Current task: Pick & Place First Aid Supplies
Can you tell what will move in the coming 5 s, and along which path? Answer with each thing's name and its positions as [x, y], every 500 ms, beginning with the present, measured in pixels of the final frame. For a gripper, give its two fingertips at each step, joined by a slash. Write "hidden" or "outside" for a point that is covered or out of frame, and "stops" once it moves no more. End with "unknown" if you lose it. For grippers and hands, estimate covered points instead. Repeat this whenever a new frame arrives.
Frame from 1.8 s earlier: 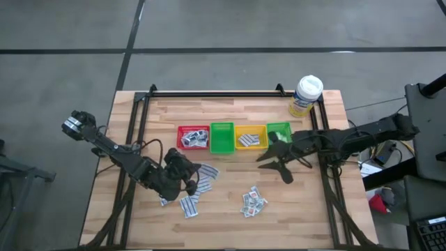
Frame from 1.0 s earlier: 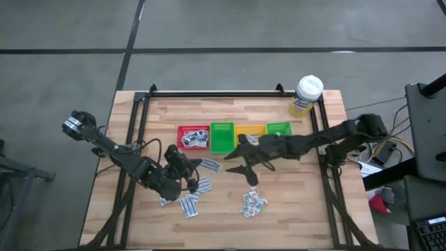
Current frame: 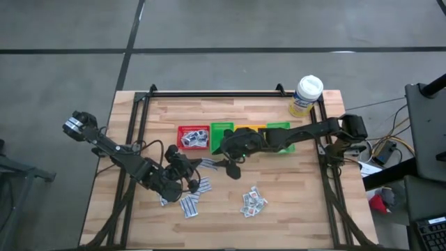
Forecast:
blue-striped bandage packet: [210, 164] [212, 164] [212, 164] [219, 160] [238, 145] [246, 133] [249, 131] [250, 134] [251, 137] stops
robot's left gripper: [202, 160]/[202, 160] [204, 161]/[204, 161] [204, 161]/[204, 161] [199, 153]/[204, 160] [192, 151]/[197, 158] stops
robot's right gripper: [213, 164]/[213, 154] [213, 163]/[213, 158] [213, 162]/[213, 162] [220, 158]/[220, 158] [243, 134]/[243, 134] [246, 130]/[246, 130] [248, 129]/[248, 129] [249, 133]/[249, 133] [251, 136]/[251, 136] [251, 136]/[251, 134] [255, 131]/[256, 127]

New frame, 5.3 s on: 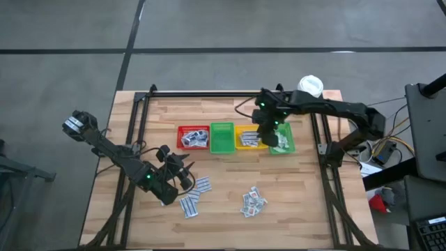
blue-striped bandage packet: [189, 207] [189, 207] [189, 207] [189, 207] [189, 207] [189, 207] [187, 206] [185, 204] [188, 204] [198, 195] [214, 172]
robot's left gripper: [190, 155]/[194, 162] [190, 164]/[193, 171] [188, 183]/[191, 190] [181, 194]/[184, 201] [180, 197]/[183, 203] [180, 196]/[184, 202] [180, 195]/[183, 201] [181, 196]/[181, 198] [184, 199]/[184, 199] [194, 188]/[194, 188] [211, 163]/[211, 163]
robot's right gripper: [257, 137]/[257, 133] [268, 150]/[267, 146] [276, 152]/[275, 148] [277, 155]/[275, 150] [279, 154]/[277, 150] [278, 154]/[277, 149] [278, 154]/[277, 150] [278, 154]/[277, 150] [278, 154]/[277, 150] [277, 153]/[276, 150] [267, 156]/[265, 151]

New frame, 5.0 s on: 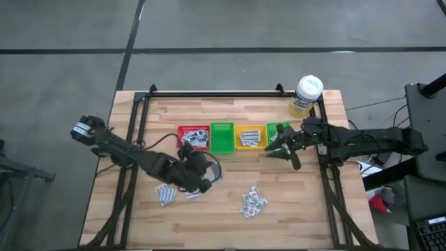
blue-striped bandage packet: [214, 172] [215, 164] [215, 156] [216, 155] [217, 154] stops
robot's left gripper: [211, 163]/[211, 163] [212, 149]/[212, 149] stops
robot's right gripper: [267, 156]/[265, 151] [248, 154]/[246, 148] [229, 153]/[228, 148] [219, 151]/[219, 145] [219, 150]/[219, 144] [223, 147]/[224, 141] [222, 149]/[222, 143] [222, 152]/[223, 146] stops

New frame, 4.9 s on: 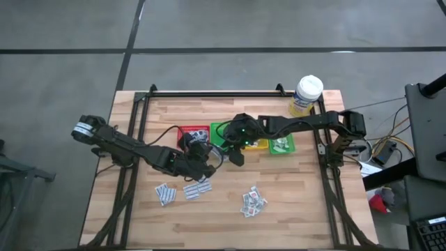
blue-striped bandage packet: [220, 153] [220, 153] [225, 153] [240, 143] [249, 136] stops
robot's left gripper: [212, 147]/[212, 147] [212, 147]/[212, 147] [210, 142]/[213, 147] [203, 144]/[207, 150] [197, 156]/[201, 162] [196, 161]/[199, 167] [196, 161]/[199, 167] [196, 161]/[199, 167] [196, 164]/[199, 171] [189, 174]/[192, 180] [172, 174]/[177, 179]
robot's right gripper: [220, 154]/[221, 148] [221, 152]/[221, 151] [224, 153]/[224, 153] [248, 138]/[248, 138] [253, 132]/[253, 132] [252, 137]/[252, 137] [252, 138]/[252, 138] [253, 137]/[253, 134] [257, 138]/[256, 134] [258, 140]/[257, 138] [265, 141]/[264, 139]

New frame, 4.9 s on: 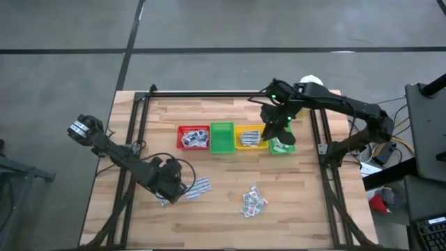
blue-striped bandage packet: [167, 197] hidden hidden hidden [165, 192] [166, 189] [167, 185] [168, 181] [178, 174] [194, 166] [209, 161]
blue-striped bandage packet: [164, 192] hidden hidden hidden hidden hidden hidden [167, 181] [174, 185] [177, 189] [175, 190]
robot's left gripper: [174, 173]/[179, 178] [163, 182]/[167, 187] [161, 181]/[165, 186] [159, 181]/[164, 185] [161, 183]/[162, 185] [163, 183]/[163, 183] [166, 174]/[166, 174] [160, 168]/[160, 168] [173, 162]/[173, 162] [192, 155]/[192, 155] [205, 150]/[205, 150]
robot's right gripper: [263, 141]/[262, 139] [271, 148]/[270, 145] [279, 149]/[278, 146] [281, 150]/[279, 147] [279, 150]/[278, 147] [279, 150]/[278, 147] [279, 150]/[278, 147] [278, 150]/[276, 147] [272, 150]/[271, 147] [257, 151]/[256, 148] [243, 152]/[242, 149]

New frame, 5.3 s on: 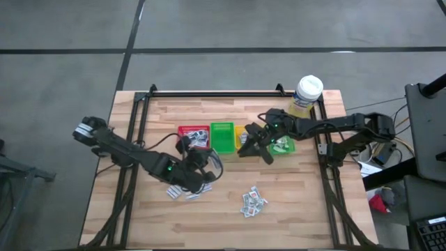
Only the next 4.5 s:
blue-striped bandage packet: [215, 160] [222, 160] [223, 159] [223, 158] [223, 158] [223, 157] [223, 156] [229, 153] [242, 144] [249, 138]
robot's left gripper: [212, 149]/[212, 149] [220, 149]/[220, 149] [220, 147]/[220, 147] [220, 147]/[220, 147] [220, 147]/[220, 147] [219, 148]/[219, 148] [219, 148]/[220, 148] [214, 140]/[219, 147] [203, 141]/[208, 148] [198, 148]/[202, 155]
robot's right gripper: [239, 155]/[238, 153] [236, 157]/[234, 152] [233, 157]/[232, 149] [229, 156]/[229, 148] [222, 155]/[223, 148] [223, 153]/[223, 152] [223, 154]/[223, 154] [227, 153]/[227, 153] [246, 142]/[246, 142] [250, 133]/[250, 133]

